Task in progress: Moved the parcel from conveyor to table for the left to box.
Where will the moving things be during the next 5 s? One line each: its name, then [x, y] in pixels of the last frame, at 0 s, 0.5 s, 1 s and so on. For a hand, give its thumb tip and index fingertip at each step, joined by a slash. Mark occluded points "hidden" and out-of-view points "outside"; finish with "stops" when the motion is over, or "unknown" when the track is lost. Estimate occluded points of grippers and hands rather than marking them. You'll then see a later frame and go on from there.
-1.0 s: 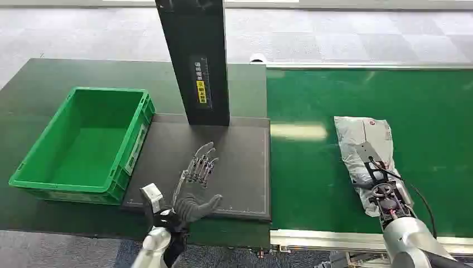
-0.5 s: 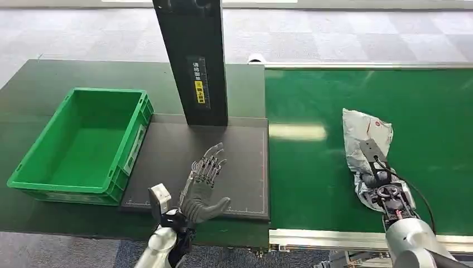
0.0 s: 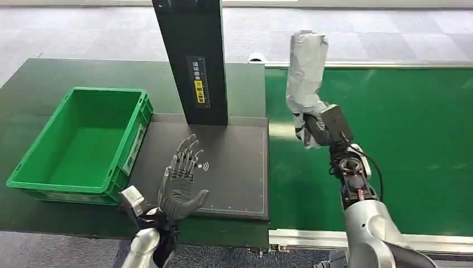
white plastic parcel with red print: [307, 88] [213, 133] [194, 151] [194, 160] [190, 161] [186, 160] [177, 157] [175, 147] [160, 139] [133, 135] [106, 131]
left robot hand: [207, 192]/[194, 135] [161, 173]/[145, 123] [147, 170]/[128, 121] [159, 170]/[138, 123] [198, 173]/[186, 131] [213, 175]/[215, 148] [204, 171]/[204, 153] [187, 177]/[186, 156] [162, 166]/[162, 143] [135, 141]/[138, 120] [109, 116]/[113, 97]
right robot hand: [306, 130]/[306, 116] [230, 171]/[228, 151] [219, 180]/[223, 148] [222, 171]/[239, 127] [300, 173]/[328, 112] [347, 189]/[392, 120] [350, 193]/[395, 125] [355, 198]/[401, 131] [348, 194]/[392, 128] [332, 185]/[372, 119] [317, 175]/[352, 111]

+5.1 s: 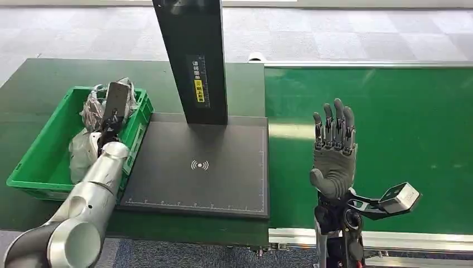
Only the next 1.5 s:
left robot hand: [103, 111]/[108, 93] [137, 132]/[130, 103] [170, 153]/[152, 114] [190, 165]/[165, 120]
right robot hand: [314, 173]/[348, 109] [299, 177]/[328, 125] [284, 181]/[308, 141] [275, 183]/[296, 151]

